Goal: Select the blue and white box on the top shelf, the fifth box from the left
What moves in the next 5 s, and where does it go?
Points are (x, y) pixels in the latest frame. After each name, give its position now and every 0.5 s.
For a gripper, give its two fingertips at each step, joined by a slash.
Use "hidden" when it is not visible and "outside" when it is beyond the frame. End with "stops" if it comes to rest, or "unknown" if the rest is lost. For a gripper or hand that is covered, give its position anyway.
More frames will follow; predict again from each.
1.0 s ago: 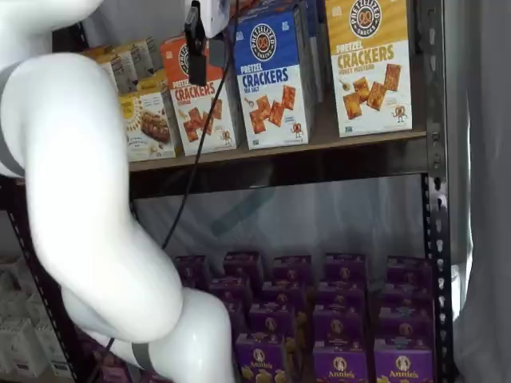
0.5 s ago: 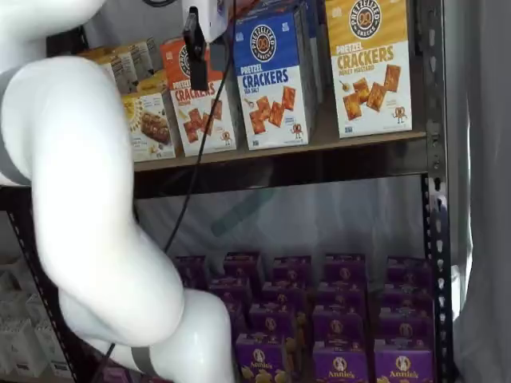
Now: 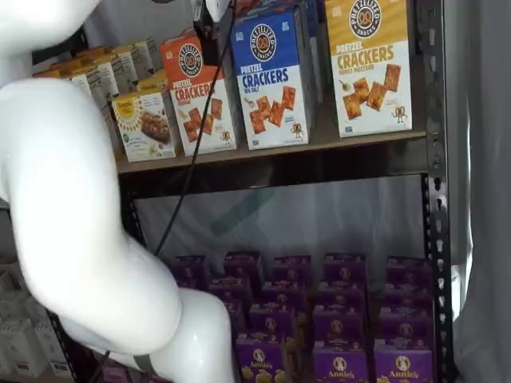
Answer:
black two-finger gripper: (211, 65)/(226, 48) (228, 35)/(240, 21) (236, 29)/(248, 15) (240, 29)/(253, 14) (241, 33)/(255, 17) (242, 37)/(257, 21) (245, 39)/(259, 23) (249, 41)/(262, 25) (251, 45)/(263, 29) (250, 53)/(262, 37) (250, 58)/(262, 42)

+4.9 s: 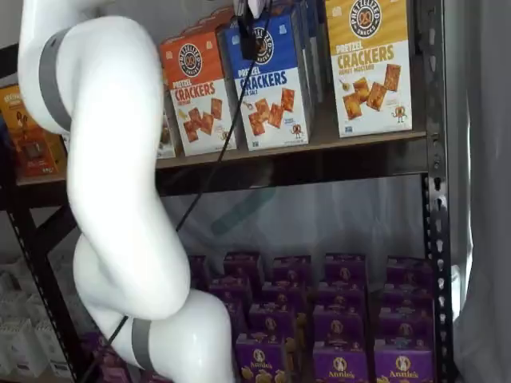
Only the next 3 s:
blue and white pretzel cracker box: (269, 81) (269, 81) (271, 79) (261, 83) (252, 86) (245, 97) (242, 110)
black two-finger gripper: (250, 58)/(262, 42) (252, 57)/(262, 43) (253, 57)/(263, 42) (242, 58)/(253, 44) (232, 60)/(243, 45) (223, 69)/(235, 54) (219, 82)/(232, 66)

